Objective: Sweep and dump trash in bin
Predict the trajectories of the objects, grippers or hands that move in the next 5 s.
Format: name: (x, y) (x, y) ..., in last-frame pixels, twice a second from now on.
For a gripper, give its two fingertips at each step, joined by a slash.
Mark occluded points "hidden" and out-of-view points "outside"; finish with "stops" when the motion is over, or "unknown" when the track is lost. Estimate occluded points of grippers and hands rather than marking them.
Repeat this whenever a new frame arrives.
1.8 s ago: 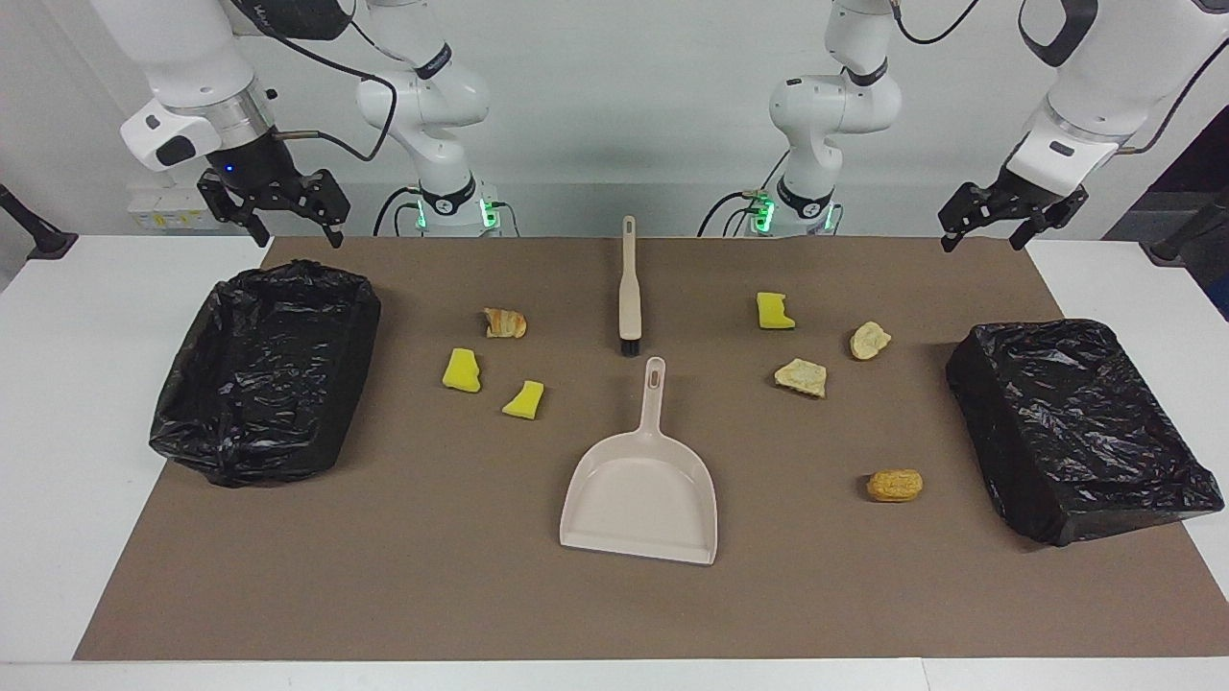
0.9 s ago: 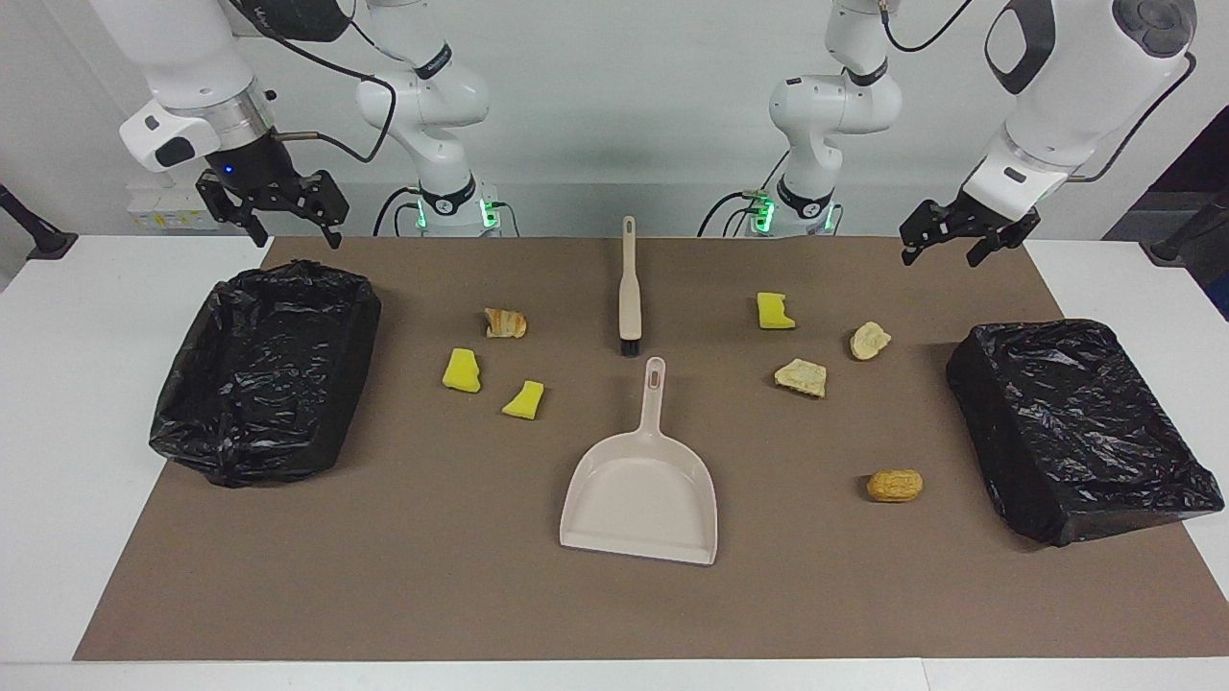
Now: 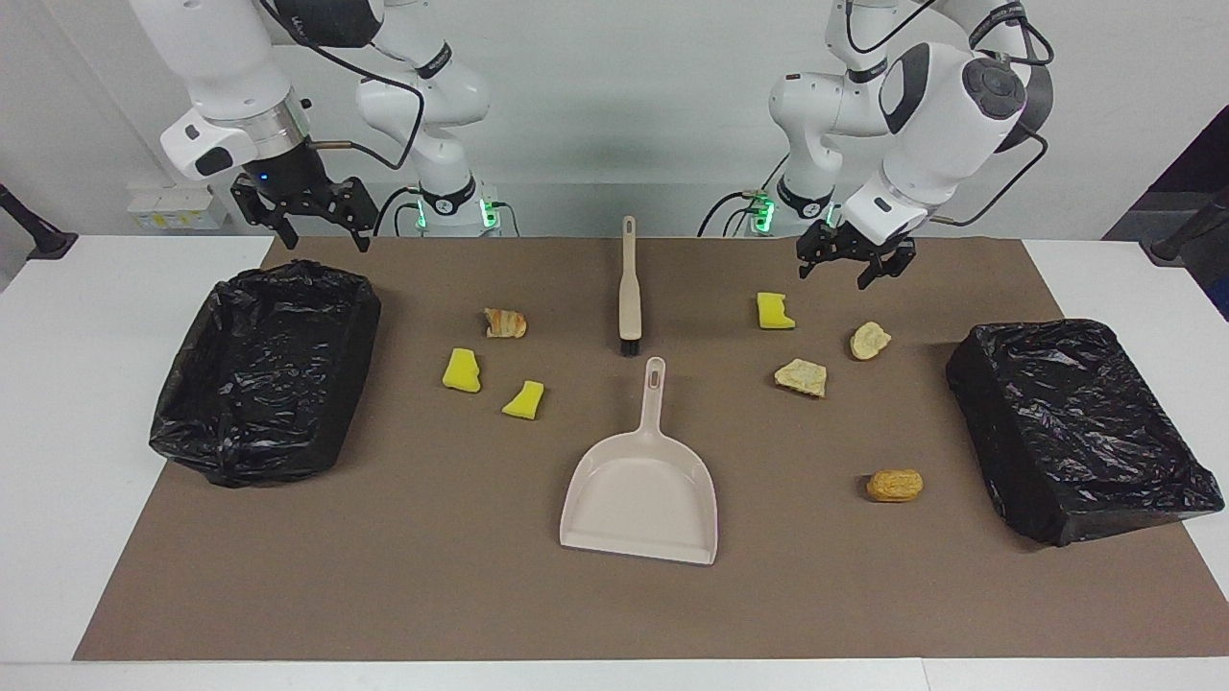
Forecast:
beige dustpan: (639, 484) (639, 484) (639, 484) (639, 484) (639, 484) (639, 484) (636, 473) (629, 456) (626, 425) (624, 389) (617, 377)
beige hand brush: (630, 292) (630, 292) (630, 292) hidden hidden hidden hidden (772, 307) (825, 319) (906, 334) (908, 321)
left gripper: (290, 248)/(365, 250) (329, 259)/(401, 266) (486, 333)/(547, 352) (597, 375)/(655, 393) (620, 381)/(680, 395) (624, 385)/(683, 398) (621, 376)/(669, 385) (610, 357)/(641, 359) (575, 344)/(595, 341) (529, 341)/(544, 333) (525, 350)/(536, 336)
right gripper: (803, 276)/(862, 286) (763, 281)/(821, 295) (674, 267)/(727, 281) (625, 251)/(672, 261) (618, 246)/(661, 254) (619, 246)/(653, 250) (659, 251)/(681, 252) (725, 260)/(745, 261) (807, 280)/(826, 279) (883, 299)/(902, 296) (881, 292)/(898, 287)

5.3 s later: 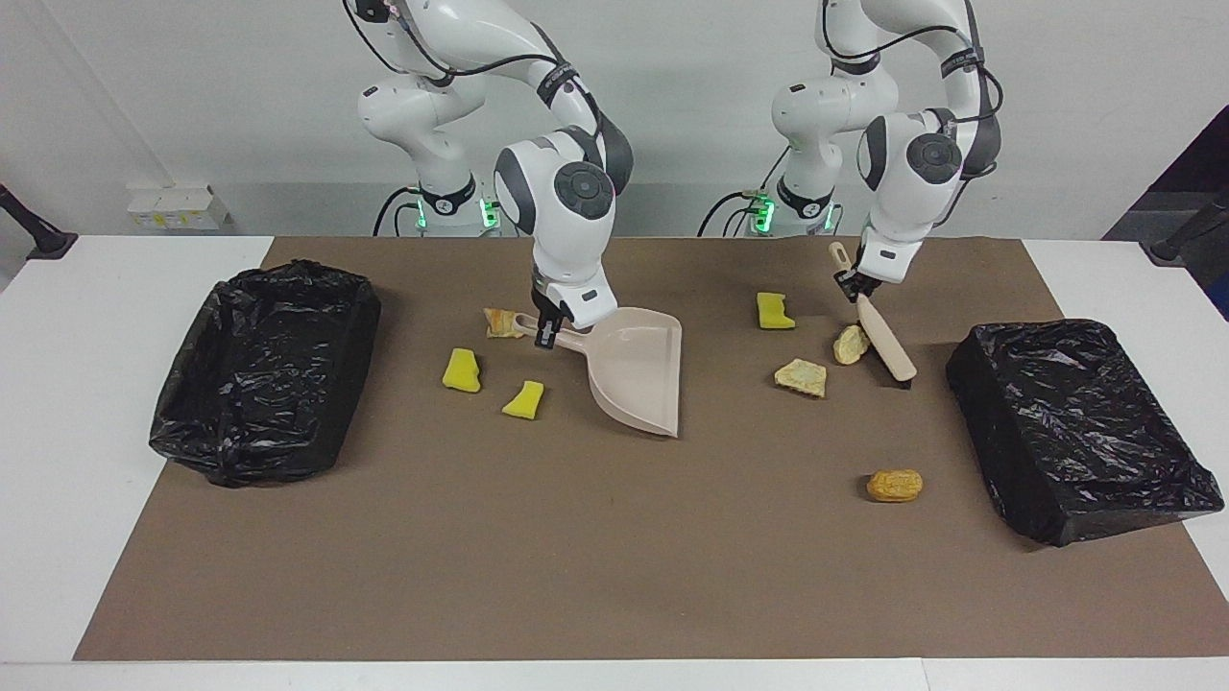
beige hand brush: (879, 326) (833, 343) (808, 387) (722, 386) (671, 358) (736, 348) (833, 381) (942, 462) (933, 472) (762, 429) (676, 376)
pale angular bread chunk: (801, 378) (788, 391) (753, 413) (680, 425) (634, 412) (639, 409) (639, 409) (639, 409) (639, 409) (639, 409) (607, 393)
pale rounded bread piece: (851, 344) (811, 368) (783, 407) (700, 403) (640, 374) (649, 376) (649, 376) (649, 376) (649, 376) (649, 376) (625, 352)
golden oval nugget: (893, 486) (893, 486) (893, 486) (893, 486) (893, 486) (893, 486) (893, 486) (893, 486) (879, 482) (732, 446) (646, 400)
right gripper: (851, 299)/(870, 294) (808, 313)/(827, 307) (790, 349)/(809, 347) (724, 345)/(743, 347) (673, 316)/(692, 318) (726, 304)/(745, 304) (811, 337)/(831, 333) (913, 419)/(934, 415) (907, 430)/(928, 426) (766, 385)/(785, 387) (686, 334)/(705, 337)

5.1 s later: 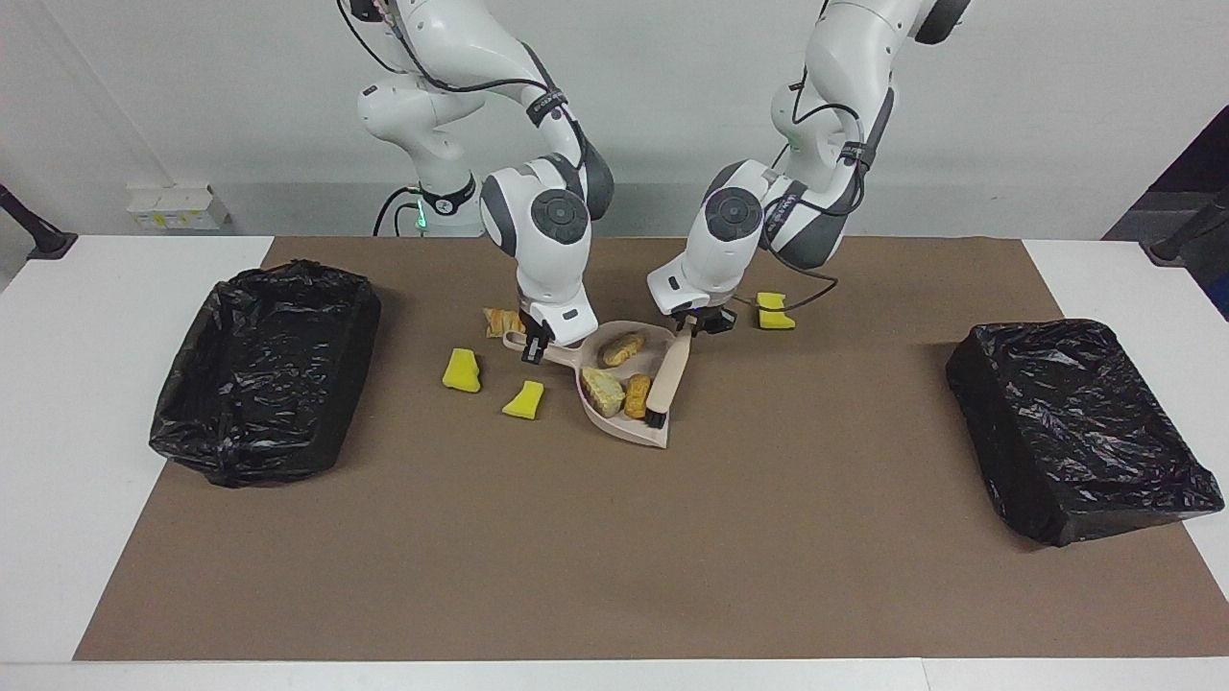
beige hand brush: (668, 370) (724, 370) (755, 349) (796, 287) (769, 295) (739, 314) (667, 329) (687, 332) (698, 330) (689, 324) (664, 305)
notched yellow sponge piece: (774, 311) (774, 311) (774, 311) (772, 314) (764, 327) (726, 343) (650, 352) (666, 362) (675, 382) (669, 379) (659, 371)
right gripper: (678, 328)/(697, 332) (715, 328)/(736, 328) (733, 317)/(752, 314) (765, 271)/(783, 262) (743, 274)/(760, 267) (717, 283)/(735, 279) (654, 292)/(675, 292) (673, 294)/(693, 292) (683, 293)/(702, 291) (674, 288)/(693, 286) (651, 270)/(671, 270)

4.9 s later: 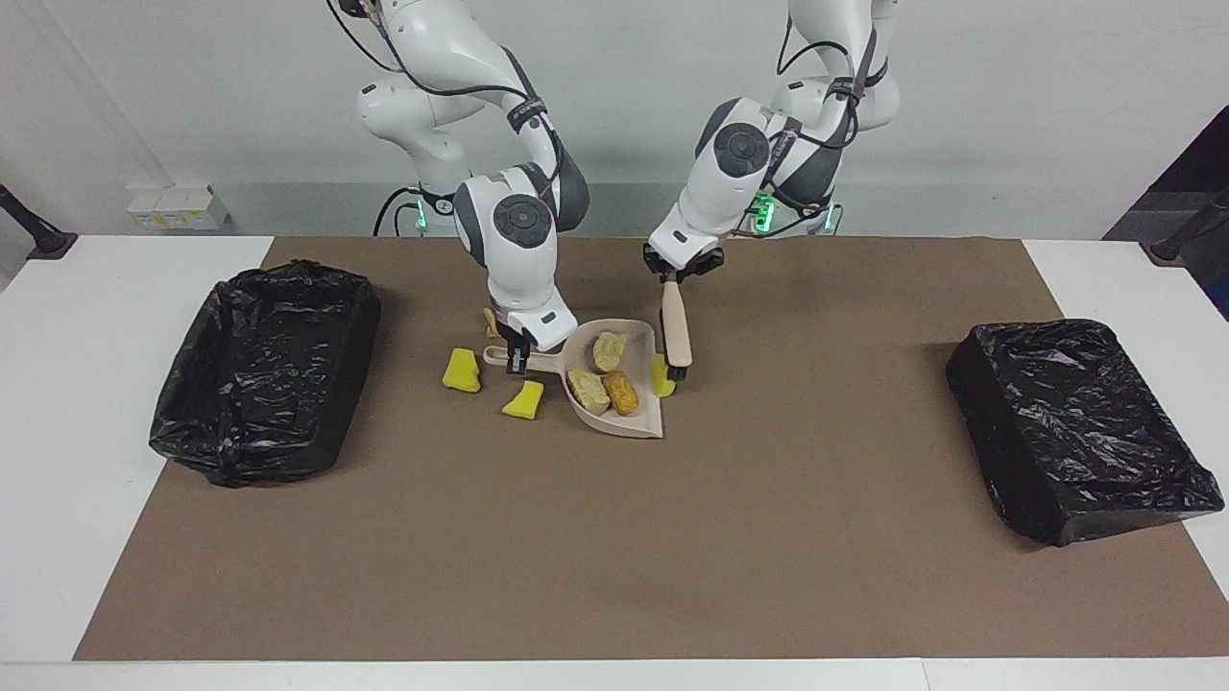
beige dustpan: (599, 378) (599, 378) (589, 381) (582, 375) (580, 370) (451, 333) (308, 292) (221, 296) (187, 333) (220, 359) (183, 307)
beige hand brush: (674, 317) (620, 257) (647, 250) (688, 278) (706, 296) (687, 293) (666, 290) stops
notched yellow sponge piece: (663, 376) (642, 348) (643, 373) (643, 375) (643, 370) (504, 325) (350, 274) (262, 277) (229, 316) (291, 347) (328, 334)
pale angular bread chunk: (588, 392) (588, 392) (576, 394) (567, 390) (565, 388) (426, 355) (273, 318) (184, 317) (154, 349) (212, 378) (276, 389)
pale rounded bread piece: (609, 351) (609, 351) (600, 354) (592, 348) (590, 344) (457, 312) (310, 278) (220, 279) (180, 311) (239, 345) (301, 349)
golden oval nugget: (620, 393) (620, 393) (610, 396) (602, 392) (599, 390) (461, 353) (307, 313) (224, 315) (200, 352) (260, 385) (312, 386)
left gripper: (515, 372)/(520, 353) (515, 372)/(520, 353) (502, 374)/(508, 355) (486, 373)/(493, 354) (480, 372)/(488, 353) (355, 337)/(362, 315) (217, 298)/(223, 273) (111, 289)/(119, 264) (52, 318)/(63, 293) (82, 338)/(93, 317) (43, 272)/(58, 250)
right gripper: (661, 280)/(680, 280) (612, 224)/(631, 224) (636, 216)/(655, 216) (671, 243)/(690, 240) (687, 261)/(706, 257) (669, 262)/(693, 259) (648, 263)/(678, 261) (686, 280)/(732, 276) (767, 306)/(822, 305) (816, 309)/(876, 311) (879, 292)/(943, 292)

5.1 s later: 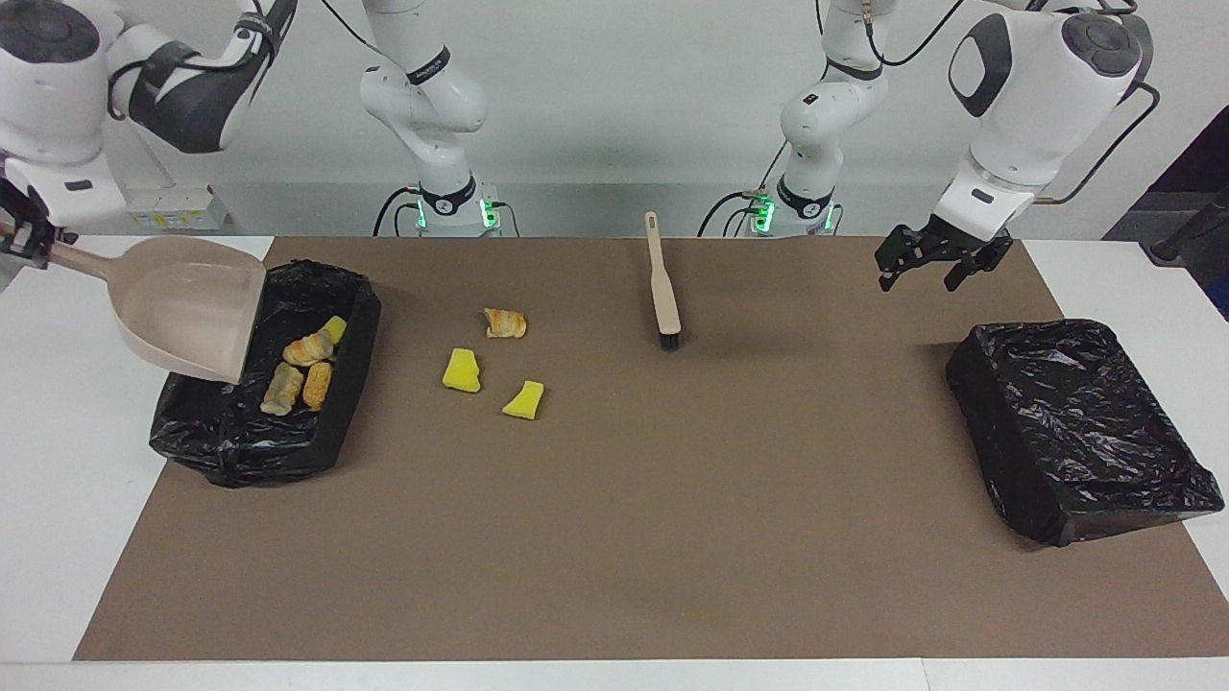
beige dustpan: (179, 301) (187, 294) (279, 324) (472, 386) (614, 428) (669, 452) (684, 459) stops
left gripper: (38, 265)/(54, 242) (42, 242)/(63, 221) (155, 244)/(181, 227) (404, 286)/(432, 277) (580, 330)/(606, 326) (643, 360)/(667, 356) (655, 367)/(695, 363) (642, 335)/(700, 331) (626, 251)/(679, 245) (628, 241)/(671, 235) (639, 242)/(663, 239)
right gripper: (885, 290)/(951, 290) (891, 286)/(956, 286) (895, 280)/(961, 280) (902, 273)/(969, 273) (907, 277)/(977, 277) (913, 287)/(983, 287) (915, 291)/(986, 291) (916, 292)/(987, 292) (912, 293)/(981, 293) stops

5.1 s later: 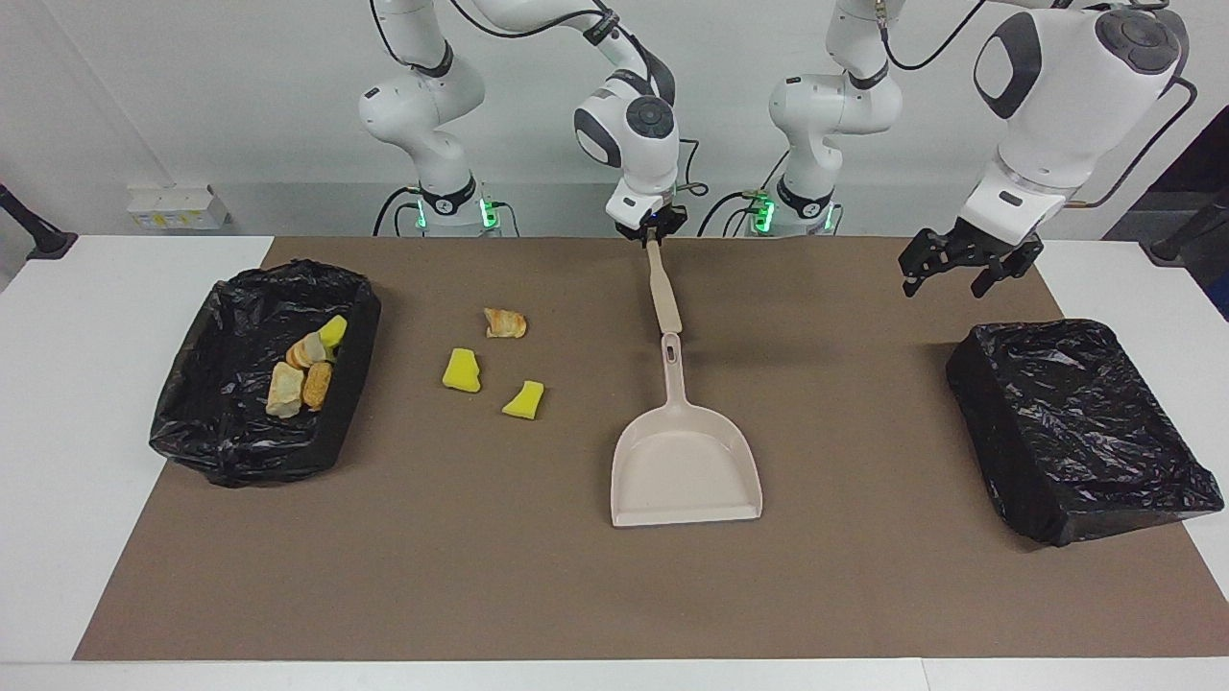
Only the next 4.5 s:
beige dustpan: (684, 459) (684, 459) (684, 459) (684, 459) (684, 459) (684, 467) (714, 462) (729, 443) (684, 402) (651, 367)
beige hand brush: (663, 290) (649, 278) (609, 261) (535, 282) (448, 352) (488, 354) (478, 314) (461, 283) (500, 311) (535, 334)
yellow sponge chunk: (461, 370) (461, 370) (461, 370) (462, 370) (464, 369) (512, 358) (528, 355) (528, 355) (541, 365) (558, 376)
yellow sponge wedge: (524, 399) (524, 399) (524, 399) (524, 399) (524, 399) (538, 395) (543, 393) (543, 393) (548, 401) (554, 409)
small croissant piece: (505, 322) (505, 322) (505, 322) (505, 322) (505, 322) (505, 322) (505, 322) (505, 322) (533, 333) (568, 345)
left gripper: (641, 242)/(661, 240) (635, 229)/(655, 227) (599, 212)/(619, 211) (527, 235)/(546, 234) (434, 299)/(453, 295) (468, 301)/(488, 298) (468, 261)/(489, 260) (463, 230)/(484, 232) (502, 258)/(523, 260) (535, 278)/(556, 280)
right gripper: (908, 296)/(977, 296) (876, 326)/(945, 331) (822, 351)/(890, 356) (744, 369)/(801, 373) (668, 369)/(698, 371) (684, 373)/(707, 376) (746, 368)/(767, 377) (796, 357)/(814, 374) (765, 337)/(778, 358) (737, 319)/(744, 342)

